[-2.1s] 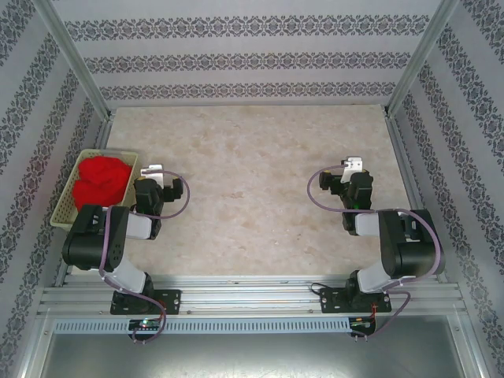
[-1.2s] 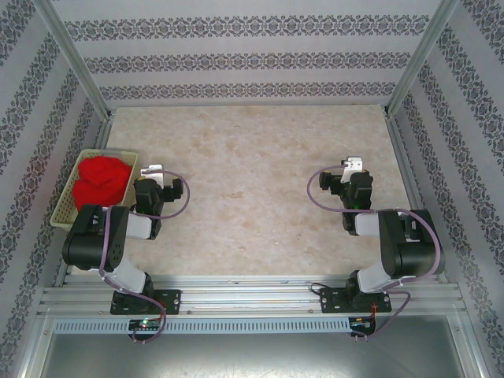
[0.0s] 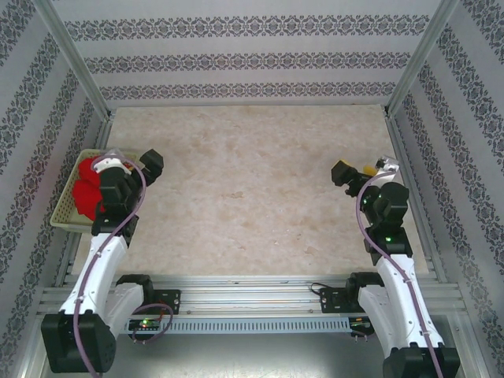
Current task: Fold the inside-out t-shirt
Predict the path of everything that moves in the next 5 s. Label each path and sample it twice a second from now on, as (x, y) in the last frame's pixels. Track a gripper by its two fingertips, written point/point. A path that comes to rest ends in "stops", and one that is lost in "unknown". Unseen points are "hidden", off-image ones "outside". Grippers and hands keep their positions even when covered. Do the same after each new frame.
red t-shirt: (101, 188) (100, 191) (103, 189) (104, 187) (115, 151) (213, 134) (264, 178) (272, 190) (269, 188) (258, 152) (252, 198)
robot's left gripper: (134, 167)/(154, 152) (98, 187)/(118, 164) (102, 201)/(118, 179) (115, 185)/(115, 184) (116, 136)/(116, 136) (205, 92)/(205, 92) (241, 182)/(260, 184) (221, 196)/(241, 197) (226, 198)/(226, 198) (186, 128)/(186, 128) (204, 211)/(213, 211)
robot's right gripper: (340, 160)/(363, 167) (331, 173)/(353, 182) (330, 175)/(351, 184) (331, 179)/(352, 187) (329, 179)/(351, 188) (328, 182)/(349, 191) (317, 187)/(339, 196) (306, 189)/(329, 198) (317, 179)/(319, 180) (322, 124)/(322, 124) (314, 210)/(315, 210)

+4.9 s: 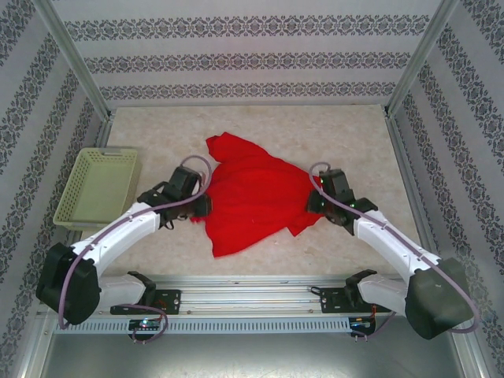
red t-shirt: (253, 196) (247, 204) (247, 206) (251, 206) (255, 195) (258, 168) (256, 176) (253, 192) (250, 208) (250, 209) (254, 203)
robot's left gripper: (205, 204)/(208, 204) (209, 155)/(230, 153) (234, 142)/(255, 142) (244, 151)/(246, 151) (237, 149)/(237, 149) (194, 124)/(194, 124) (187, 176)/(187, 176) (187, 203)/(190, 202) (173, 187)/(189, 180) (187, 193)/(187, 193) (174, 166)/(174, 166)
robot's right gripper: (312, 198)/(312, 198) (309, 212)/(310, 212) (310, 207)/(324, 211) (330, 197)/(346, 207) (321, 195)/(331, 201) (350, 154)/(350, 154) (315, 211)/(319, 212) (310, 195)/(326, 198) (312, 203)/(326, 205) (320, 203)/(320, 203) (337, 180)/(337, 180)

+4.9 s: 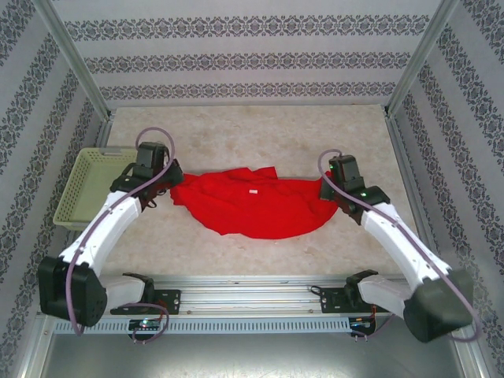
red t-shirt: (254, 202) (257, 209) (257, 210) (256, 202) (256, 207) (257, 214) stops
robot's left gripper: (177, 173)/(177, 173) (183, 188)/(185, 187) (185, 206)/(189, 204) (176, 182)/(176, 182) (181, 201)/(185, 199) (180, 208)/(189, 205) (182, 213)/(182, 213) (181, 206)/(181, 206) (179, 208)/(179, 208) (181, 215)/(191, 212) (185, 212)/(189, 211)
robot's right gripper: (331, 185)/(332, 185) (336, 195)/(336, 195) (333, 203)/(333, 203) (343, 190)/(343, 190) (338, 199)/(339, 199) (339, 201)/(339, 201) (336, 201)/(343, 204) (333, 219)/(345, 224) (328, 212)/(335, 215) (330, 210)/(334, 212) (330, 209)/(333, 210)

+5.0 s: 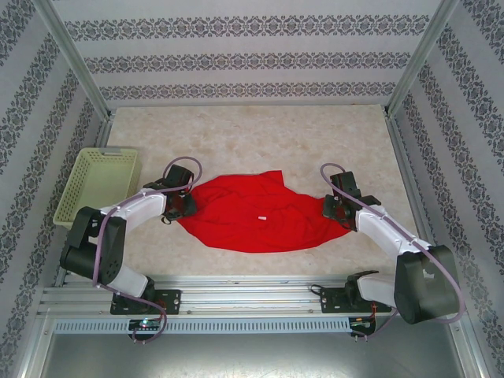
red t-shirt: (257, 214) (252, 199) (248, 184) (257, 180) (255, 212) (254, 214) (253, 213) (251, 210) (247, 204) (244, 201) (245, 198)
robot's left gripper: (185, 211)/(189, 210) (178, 191)/(178, 191) (162, 168)/(162, 168) (113, 140)/(113, 140) (178, 152)/(179, 151) (198, 167)/(215, 165) (232, 173)/(247, 176) (233, 143)/(233, 143) (219, 122)/(223, 122) (196, 140)/(213, 138) (188, 210)/(204, 207)
robot's right gripper: (330, 209)/(333, 210) (339, 199)/(339, 199) (364, 176)/(364, 176) (424, 152)/(425, 152) (338, 132)/(338, 132) (321, 160)/(328, 162) (318, 161)/(328, 165) (314, 166)/(325, 170) (322, 151)/(329, 154) (306, 166)/(318, 169) (279, 230)/(293, 229)

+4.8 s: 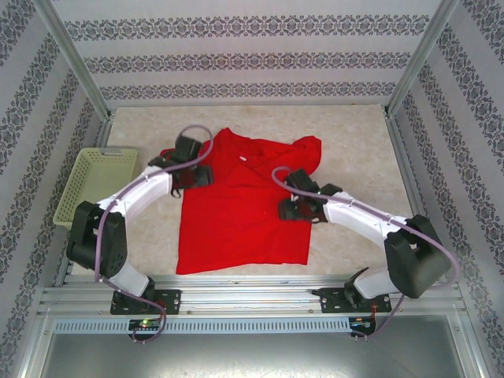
red t-shirt: (244, 201) (247, 193) (250, 185) (252, 179) stops
robot's left gripper: (191, 180)/(208, 177) (196, 200)/(211, 196) (200, 181)/(217, 176) (185, 208)/(204, 204) (185, 212)/(204, 208) (186, 213)/(206, 209) (185, 211)/(205, 208) (179, 215)/(200, 211) (182, 217)/(202, 214) (184, 217)/(204, 214) (190, 218)/(210, 216)
robot's right gripper: (284, 212)/(298, 211) (281, 214)/(294, 215) (294, 192)/(307, 195) (264, 224)/(279, 219) (259, 223)/(273, 216) (265, 218)/(270, 215) (255, 224)/(264, 218) (253, 226)/(259, 221) (253, 224)/(260, 218) (258, 220)/(260, 219) (258, 219)/(259, 218)

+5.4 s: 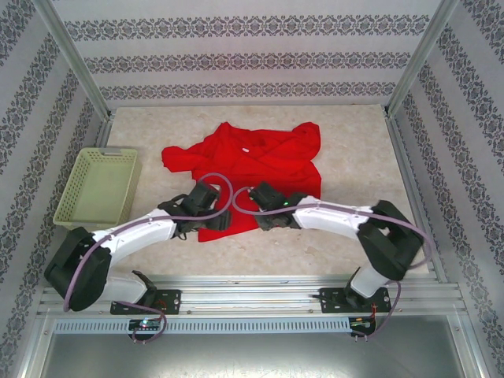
robot's left gripper: (206, 215)/(226, 218) (246, 218)/(261, 231) (273, 210)/(288, 225) (279, 216)/(283, 220) (282, 215)/(282, 215) (281, 197)/(281, 197) (281, 196)/(281, 196) (259, 208)/(271, 216) (256, 206)/(268, 213) (258, 210)/(273, 218) (261, 207)/(271, 212)
robot's right gripper: (262, 218)/(269, 214) (295, 211)/(308, 211) (319, 208)/(332, 214) (314, 215)/(327, 221) (309, 216)/(322, 222) (284, 219)/(295, 220) (274, 215)/(291, 217) (283, 205)/(291, 207) stops

